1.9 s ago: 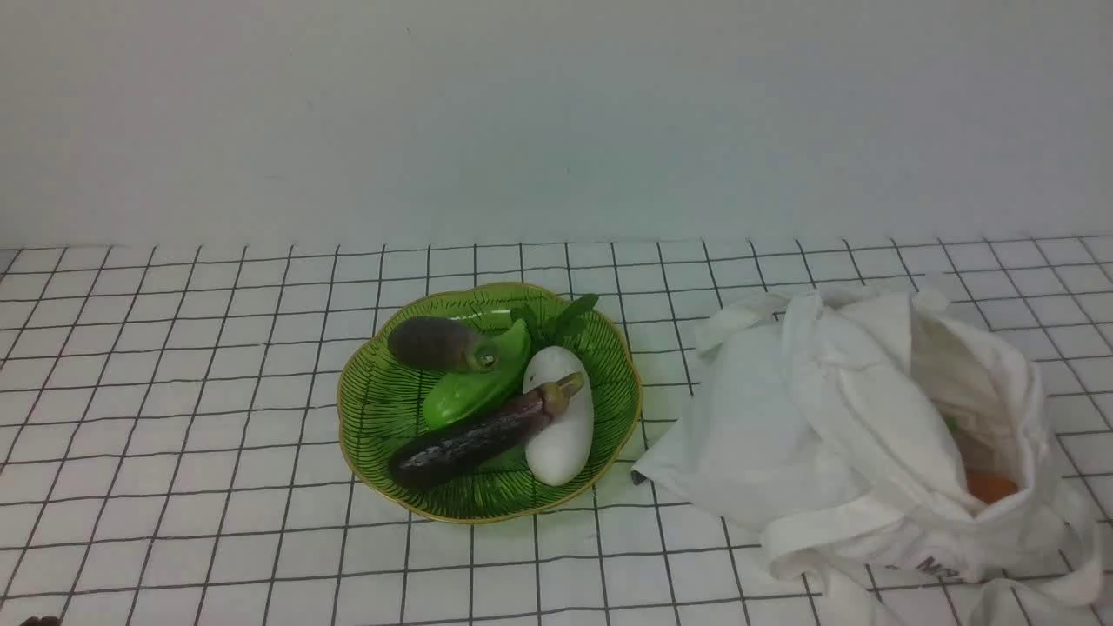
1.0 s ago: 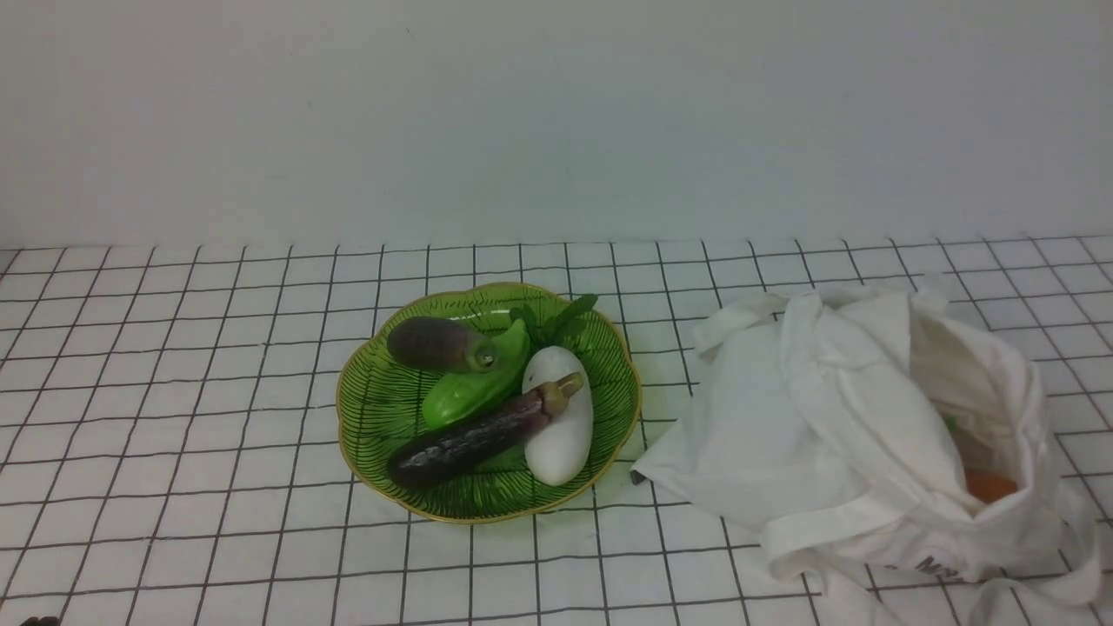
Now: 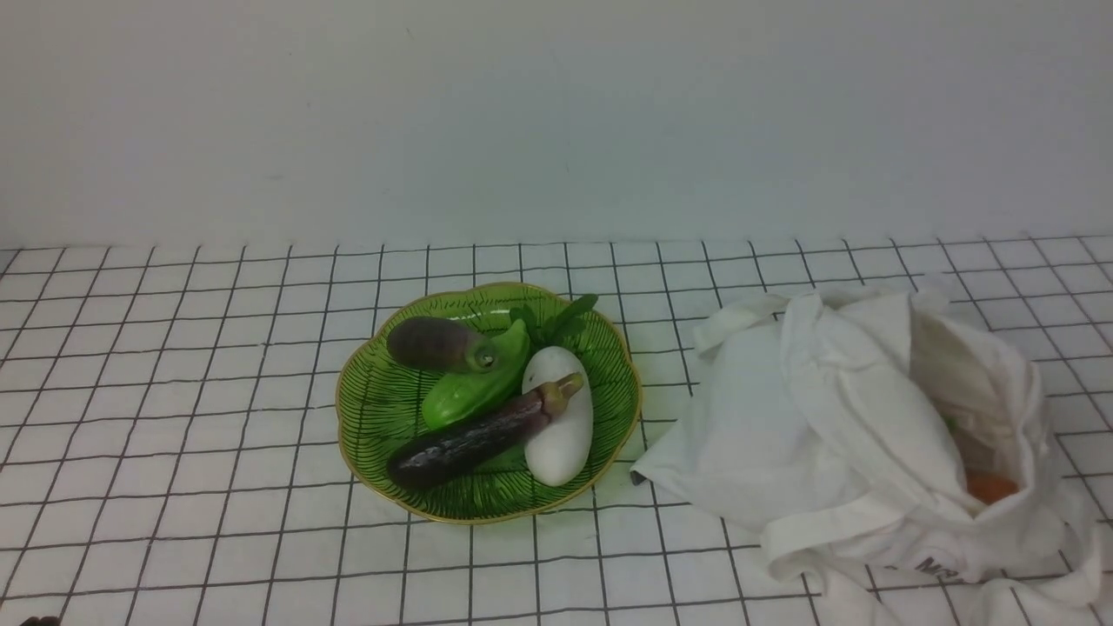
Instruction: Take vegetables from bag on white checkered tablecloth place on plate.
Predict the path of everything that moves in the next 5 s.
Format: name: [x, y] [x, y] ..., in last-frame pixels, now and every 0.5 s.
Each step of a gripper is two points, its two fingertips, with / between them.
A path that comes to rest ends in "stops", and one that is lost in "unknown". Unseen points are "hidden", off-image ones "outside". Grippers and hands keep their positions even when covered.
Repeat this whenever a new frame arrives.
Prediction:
red bell pepper: hidden hidden hidden [870, 482] [887, 505] [889, 506] [886, 506] [890, 500] stops
white cloth tote bag: [863, 442] [860, 443] [848, 452] [832, 469] [837, 480] stops
robot's right gripper: outside [1004, 396]/[1004, 396] [851, 413]/[883, 405] [817, 464]/[891, 448] [895, 468]/[957, 446] [912, 506]/[974, 483] [906, 521]/[977, 500] [957, 482]/[996, 465] [981, 429]/[983, 428] [939, 497]/[1006, 465] [920, 511]/[993, 456]

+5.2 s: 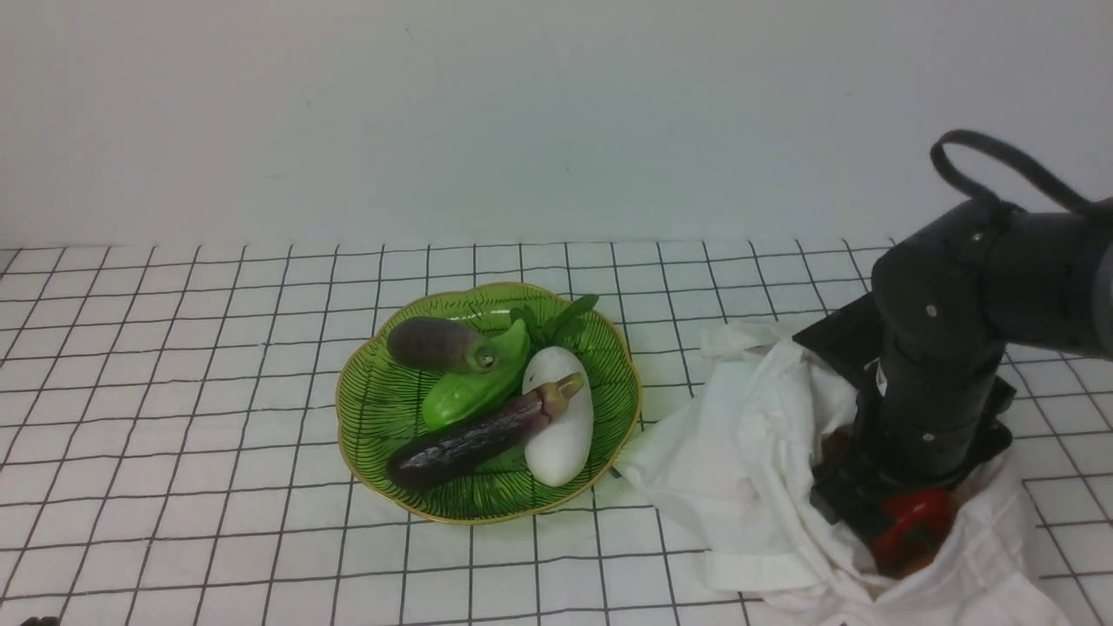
red bell pepper: [896, 508] [900, 476] [913, 379] [803, 292] [567, 283] [544, 295] [539, 327] [523, 324] stops
purple eggplant with green stem: [440, 346] [440, 346] [440, 346] [440, 346] [440, 346] [440, 346] [434, 358] [401, 407] [386, 414] stops
robot's right gripper: [920, 528]/[990, 472] [929, 518]/[999, 464] [974, 446]/[1062, 394] [880, 303]/[961, 259] [602, 331]/[661, 292] [568, 331]/[627, 295] [562, 341]/[626, 304] [614, 220]/[669, 187] outside outside outside

